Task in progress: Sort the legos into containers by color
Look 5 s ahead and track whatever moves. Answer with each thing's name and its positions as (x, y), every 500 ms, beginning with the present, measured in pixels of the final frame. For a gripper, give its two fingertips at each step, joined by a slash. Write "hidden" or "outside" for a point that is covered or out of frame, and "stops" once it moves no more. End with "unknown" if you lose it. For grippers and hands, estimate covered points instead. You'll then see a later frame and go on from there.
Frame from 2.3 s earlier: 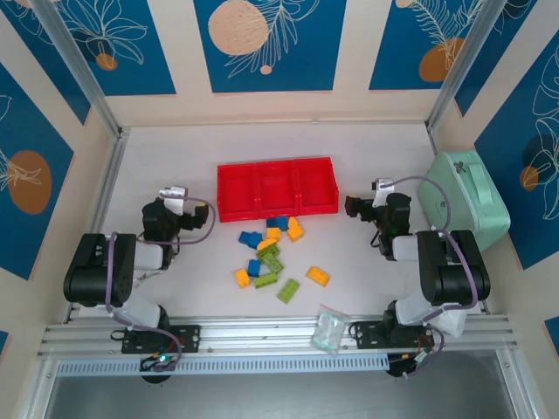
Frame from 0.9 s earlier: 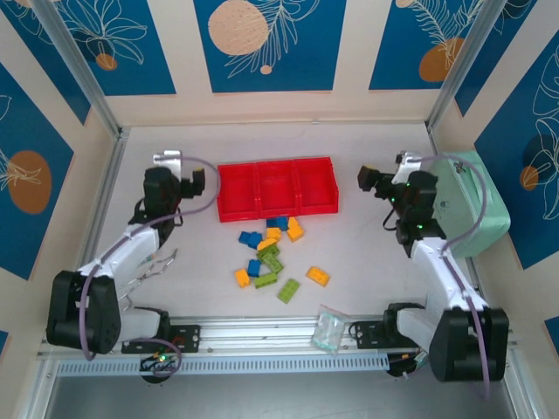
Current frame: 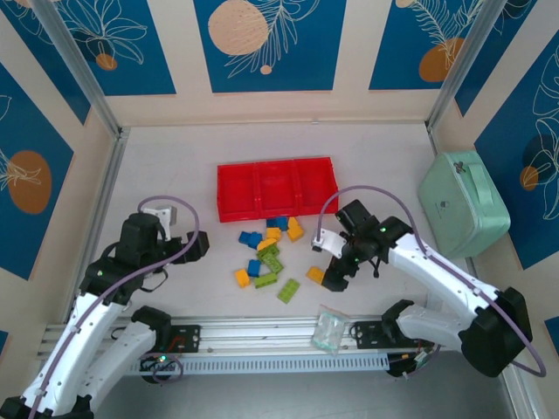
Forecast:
long yellow lego brick: (318, 276) hidden hidden hidden hidden hidden (310, 179) (308, 188) (308, 189) hidden (308, 189)
robot's left gripper: (173, 240)/(204, 237) (173, 241)/(203, 238) (178, 239)/(207, 238) (178, 240)/(207, 238) (178, 240)/(207, 238) (175, 239)/(205, 237) (171, 240)/(200, 237) (174, 242)/(199, 247) (187, 241)/(213, 241) stops
robot's right gripper: (327, 280)/(337, 252) (316, 278)/(327, 254) (314, 283)/(324, 259) (317, 275)/(324, 259) (319, 267)/(322, 260) (309, 199)/(315, 195) (306, 175)/(312, 173) (296, 177)/(318, 174) (292, 202)/(318, 201) (287, 235)/(310, 229) (289, 240)/(307, 230)

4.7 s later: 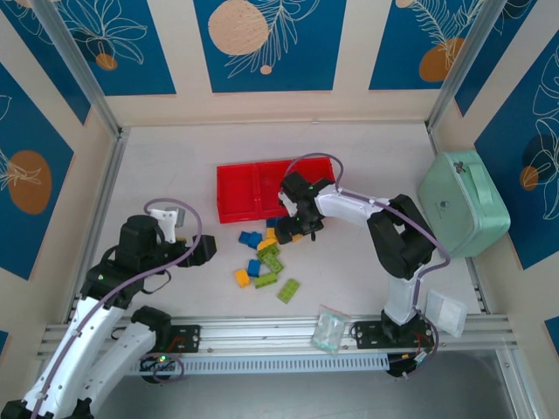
square yellow lego brick: (295, 233) (295, 233) hidden hidden hidden (309, 177) (314, 179) stops
robot's right gripper: (286, 239)/(306, 230) (291, 241)/(307, 232) (294, 242)/(303, 235) (298, 192)/(309, 188) (308, 175)/(319, 174) (303, 175)/(325, 174) (291, 173)/(321, 173) (296, 222)/(325, 234) (296, 271)/(324, 284) (286, 280)/(309, 290) (283, 283)/(297, 289)

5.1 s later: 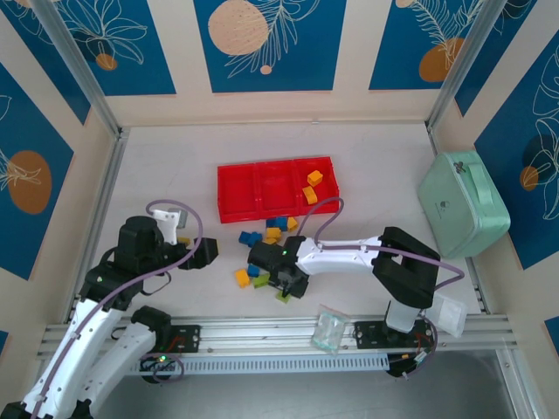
green lego brick: (286, 291) (284, 253) (281, 214) (279, 176) (278, 180) stops
robot's right gripper: (283, 283)/(296, 288) (288, 284)/(298, 287) (286, 245)/(295, 246) (275, 172)/(283, 172) (268, 179)/(283, 178) (260, 183)/(283, 179) (259, 227)/(284, 216) (257, 257)/(280, 247) (262, 260)/(281, 251) (263, 258)/(278, 251) (269, 254)/(279, 250)

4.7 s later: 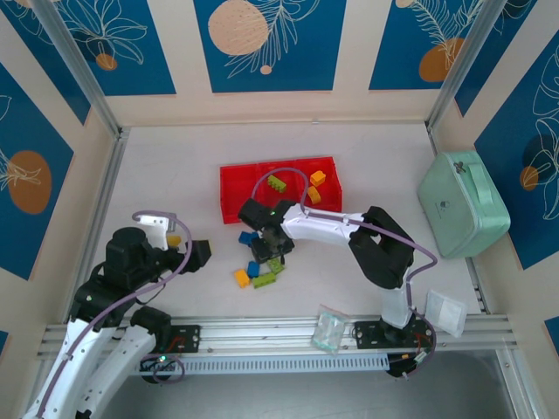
green lego brick: (274, 264) (279, 258) (278, 231) (277, 205) (277, 189) hidden hidden hidden (275, 192) stops
robot's left gripper: (182, 238)/(209, 241) (182, 238)/(209, 241) (182, 238)/(209, 241) (182, 239)/(210, 241) (182, 240)/(210, 242) (186, 247)/(211, 245) (187, 253)/(214, 251) (185, 252)/(213, 253) (181, 251)/(209, 254) stops
robot's right gripper: (264, 257)/(278, 251) (272, 250)/(280, 246) (284, 206)/(292, 204) (273, 176)/(280, 175) (274, 179)/(281, 179) (262, 181)/(283, 181) (266, 209)/(294, 203) (256, 278)/(287, 270) (254, 285)/(281, 278) stops

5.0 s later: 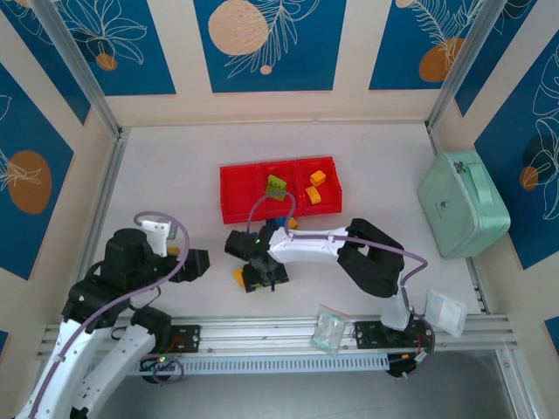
narrow green lego brick: (265, 281) (268, 279) hidden hidden hidden hidden hidden (285, 203) stops
robot's right gripper: (257, 285)/(278, 279) (263, 280)/(281, 273) (272, 234)/(291, 230) (274, 198)/(292, 198) (268, 196)/(290, 197) (268, 196)/(295, 197) (290, 214)/(308, 214) (292, 222)/(307, 222) (298, 223)/(311, 222) (302, 223)/(319, 222) (292, 224)/(311, 222)

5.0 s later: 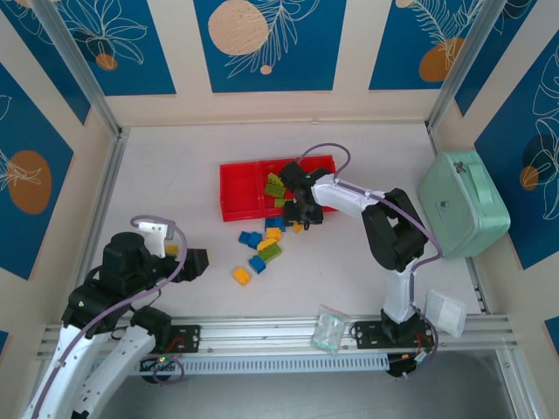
robot's right gripper: (292, 224)/(311, 222) (295, 223)/(309, 222) (295, 222)/(307, 221) (298, 222)/(306, 221) (295, 211)/(312, 211) (290, 237)/(308, 240) (295, 239)/(308, 241) (293, 240)/(309, 240) (294, 239)/(308, 238) stops

